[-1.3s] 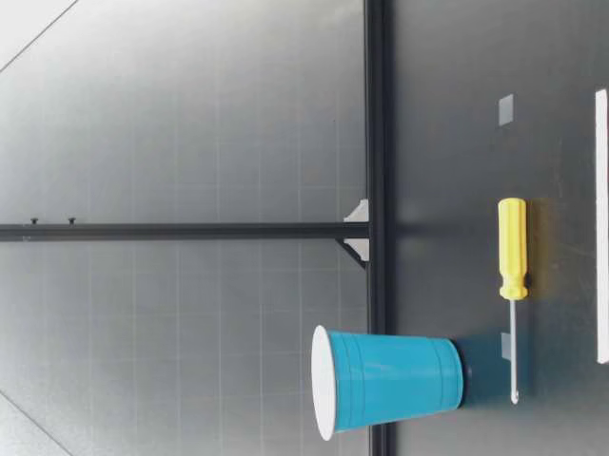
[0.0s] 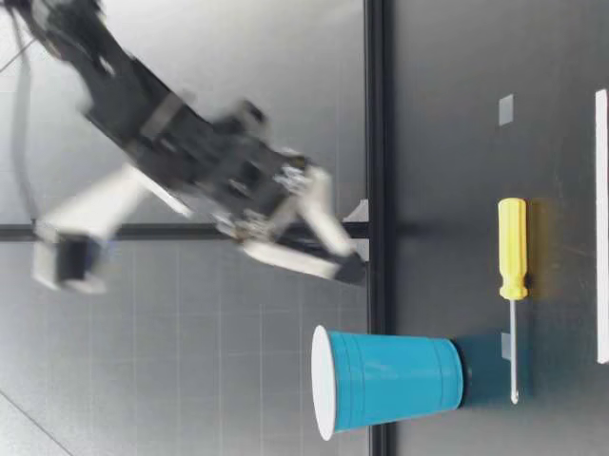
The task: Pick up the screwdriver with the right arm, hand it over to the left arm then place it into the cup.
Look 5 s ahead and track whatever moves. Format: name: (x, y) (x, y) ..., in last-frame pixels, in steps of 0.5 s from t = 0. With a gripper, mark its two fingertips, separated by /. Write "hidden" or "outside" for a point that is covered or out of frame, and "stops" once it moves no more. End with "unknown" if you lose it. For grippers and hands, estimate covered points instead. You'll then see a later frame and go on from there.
yellow-handled screwdriver: (513, 280) (513, 280) (513, 280) (512, 280) (376, 277) (240, 274) (163, 293) (141, 318) (142, 336) (143, 342) (164, 374)
right gripper: (363, 282)/(365, 272) (449, 285)/(437, 278) (516, 288)/(496, 284) (529, 289)/(520, 287) (379, 291)/(378, 287) (229, 293)/(237, 288) (147, 315)/(162, 307) (127, 341)/(145, 330) (127, 360)/(145, 348) (128, 366)/(145, 353) (119, 361)/(151, 345)
left gripper: outside outside outside outside outside outside outside (35, 381)/(79, 354) (34, 364)/(58, 348) (37, 358)/(52, 352) (58, 370)/(70, 365)

